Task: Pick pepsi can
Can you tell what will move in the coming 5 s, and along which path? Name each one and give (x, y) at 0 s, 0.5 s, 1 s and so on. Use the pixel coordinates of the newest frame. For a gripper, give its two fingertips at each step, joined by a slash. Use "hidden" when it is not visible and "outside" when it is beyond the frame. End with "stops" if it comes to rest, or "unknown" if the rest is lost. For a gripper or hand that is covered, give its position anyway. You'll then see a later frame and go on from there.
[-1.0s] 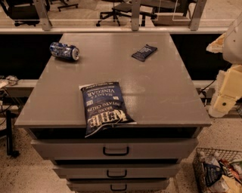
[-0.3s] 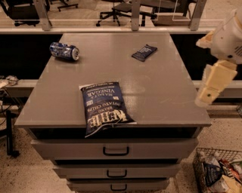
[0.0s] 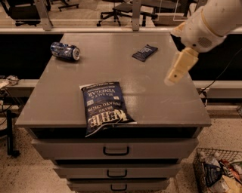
blue pepsi can: (65, 52) (65, 52) (65, 52) (65, 52) (65, 52) (65, 52) (65, 52) (65, 52) (65, 52) (70, 44) (74, 37)
robot gripper with yellow fingers: (168, 83)/(171, 33) (153, 73)/(159, 26) (140, 68)/(151, 21) (113, 57)/(129, 21) (87, 50)/(104, 22) (72, 54)/(87, 28) (64, 58)/(78, 33) (59, 62)/(71, 37) (60, 62)/(68, 45) (66, 54)/(74, 37) (72, 46)/(79, 30)

